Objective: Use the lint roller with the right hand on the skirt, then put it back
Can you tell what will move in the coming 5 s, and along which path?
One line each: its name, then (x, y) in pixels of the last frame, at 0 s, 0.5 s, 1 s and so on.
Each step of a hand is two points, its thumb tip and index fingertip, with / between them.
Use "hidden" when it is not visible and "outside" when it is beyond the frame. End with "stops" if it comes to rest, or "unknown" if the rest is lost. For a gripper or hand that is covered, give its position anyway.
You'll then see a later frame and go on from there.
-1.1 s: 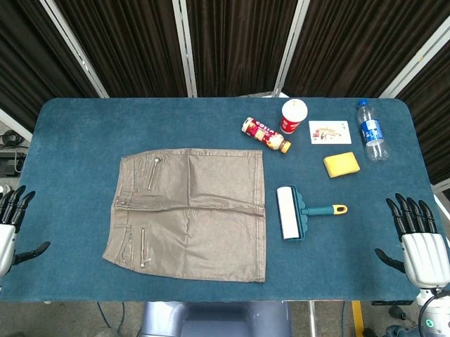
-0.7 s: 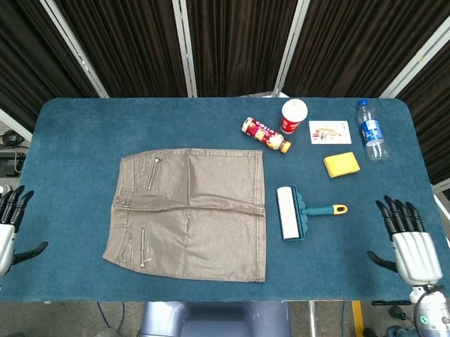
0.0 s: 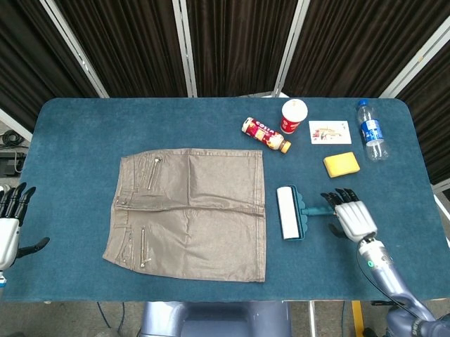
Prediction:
teal lint roller: (301, 212) (301, 212) (300, 206) (289, 201) (244, 212) (211, 238) (242, 215) (260, 204) (225, 238) (229, 234) (257, 211)
left robot hand: (49, 239)/(35, 187) (47, 238)/(32, 187) (46, 237)/(31, 187) (47, 238)/(33, 187) (47, 238)/(33, 187) (42, 236)/(25, 185) (44, 237)/(28, 185) (48, 237)/(33, 186) (47, 237)/(32, 185) (46, 238)/(30, 186) (48, 238)/(34, 186)
right robot hand: (330, 225)/(321, 194) (320, 222)/(308, 193) (316, 218)/(307, 195) (306, 213)/(297, 194) (261, 215)/(251, 201) (223, 233)/(214, 225) (251, 213)/(243, 203) (270, 202)/(262, 192) (235, 231)/(226, 224) (238, 229)/(229, 221) (265, 208)/(258, 199)

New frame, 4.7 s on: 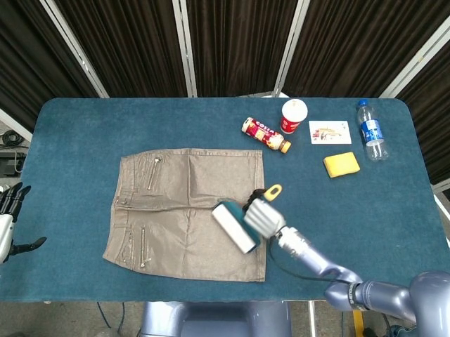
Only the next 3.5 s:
teal lint roller: (244, 220) (269, 203) (232, 234) (220, 241) (252, 215) (307, 197) (315, 197) (315, 197)
left robot hand: (46, 238)/(30, 186) (51, 239)/(37, 187) (50, 239)/(36, 188) (48, 239)/(35, 188) (49, 239)/(36, 188) (52, 239)/(40, 189) (53, 241)/(41, 190) (49, 239)/(34, 187)
right robot hand: (252, 218)/(244, 209) (277, 200)/(270, 190) (240, 228)/(231, 220) (227, 235)/(218, 227) (258, 211)/(251, 202) (312, 198)/(307, 183) (325, 199)/(321, 172) (358, 221)/(349, 173)

